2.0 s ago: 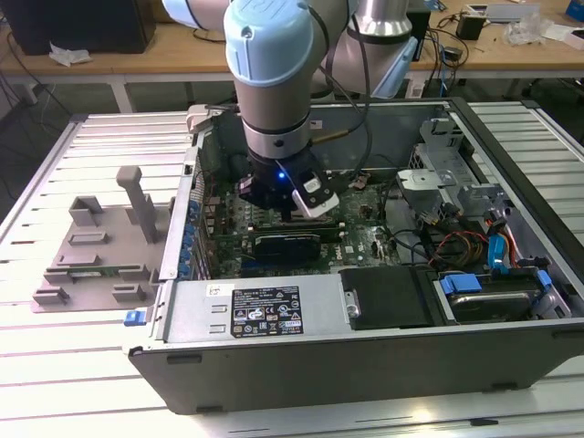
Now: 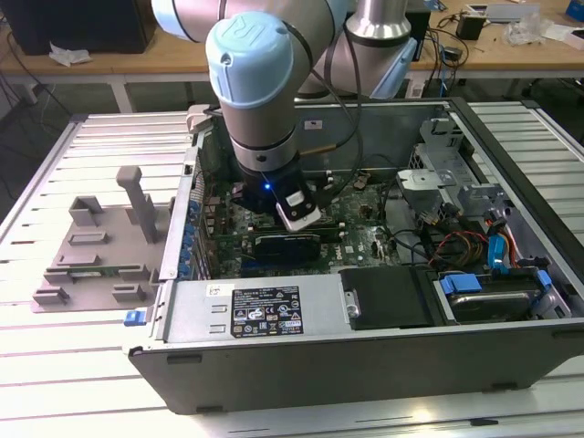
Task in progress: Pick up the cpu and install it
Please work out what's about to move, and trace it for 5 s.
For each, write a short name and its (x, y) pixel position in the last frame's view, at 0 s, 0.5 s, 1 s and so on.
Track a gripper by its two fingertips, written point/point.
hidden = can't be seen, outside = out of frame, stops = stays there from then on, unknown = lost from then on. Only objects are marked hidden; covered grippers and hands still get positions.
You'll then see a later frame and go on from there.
gripper: (280, 220)/(279, 220) (279, 219)/(278, 219) (278, 219)/(278, 219) (278, 221)/(277, 220) (278, 217)/(278, 217) (278, 215)/(277, 215) (277, 219)/(276, 219) (285, 220)/(285, 220) (298, 219)/(297, 219) (302, 215)/(302, 215) (302, 210)/(302, 210)

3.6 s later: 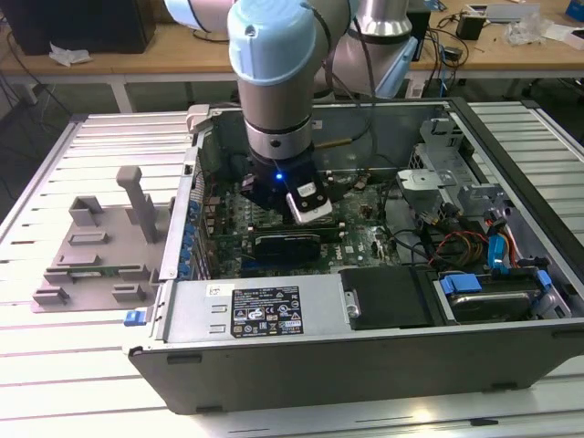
gripper: (288, 220)/(287, 220) (299, 219)/(299, 219) (302, 214)/(302, 214) (302, 208)/(302, 208) (301, 202)/(301, 202) (301, 199)/(300, 199) (300, 200)/(300, 200) (299, 204)/(299, 204) (299, 205)/(299, 205) (300, 201)/(299, 201) (300, 195)/(299, 195)

